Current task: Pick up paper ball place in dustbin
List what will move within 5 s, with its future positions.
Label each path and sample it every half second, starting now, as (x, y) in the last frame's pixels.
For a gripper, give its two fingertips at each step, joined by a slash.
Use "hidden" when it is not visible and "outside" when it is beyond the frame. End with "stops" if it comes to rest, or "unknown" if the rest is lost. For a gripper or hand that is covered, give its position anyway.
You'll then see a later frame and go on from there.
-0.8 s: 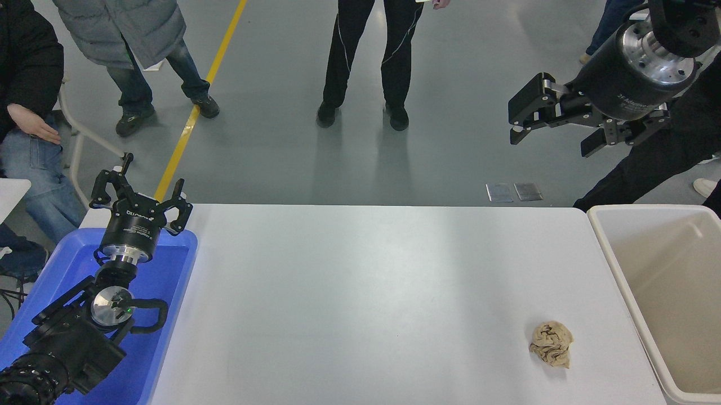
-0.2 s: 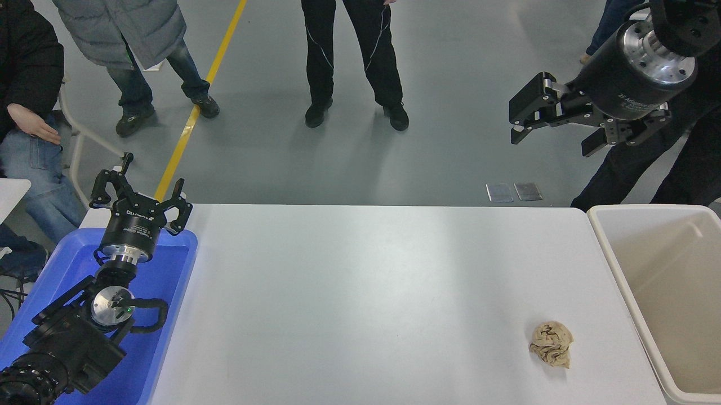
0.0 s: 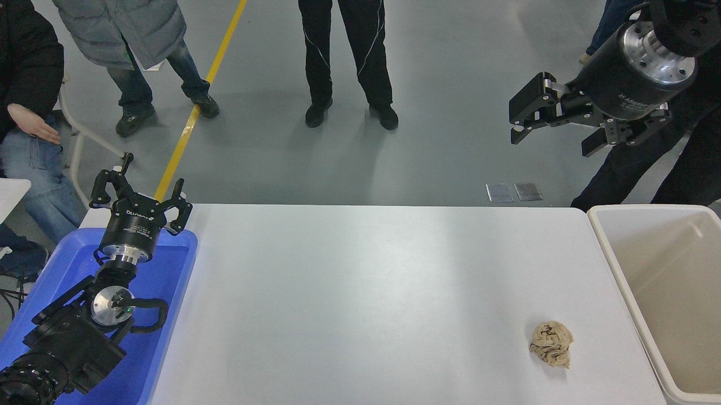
crumpled brown paper ball: (552, 343) (552, 343) (552, 343) (552, 343) (552, 343) (552, 343) (552, 343) (552, 344) (554, 351) (550, 352) (558, 300)
robot's right gripper: (521, 137)/(586, 150) (529, 138)/(594, 153) (524, 141)/(584, 166) (536, 251)/(597, 263) (528, 293)/(582, 299) (526, 329)/(575, 331) (531, 331)/(577, 334) (538, 337)/(582, 339) (556, 346)/(556, 346) (555, 346)/(555, 346) (561, 291)/(561, 291)

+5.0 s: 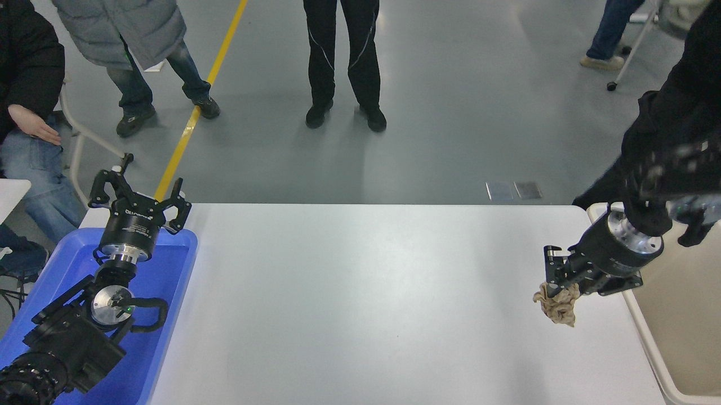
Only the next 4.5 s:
crumpled brown paper ball: (558, 303) (562, 163) (679, 154) hidden hidden (720, 304) hidden hidden hidden hidden
robot's right gripper: (561, 294)/(561, 294) (567, 155)/(567, 155) (677, 144)/(677, 144) outside outside (708, 290)/outside (710, 278)/outside (700, 261)/outside (663, 241)/(717, 268) (558, 208)/(615, 227)

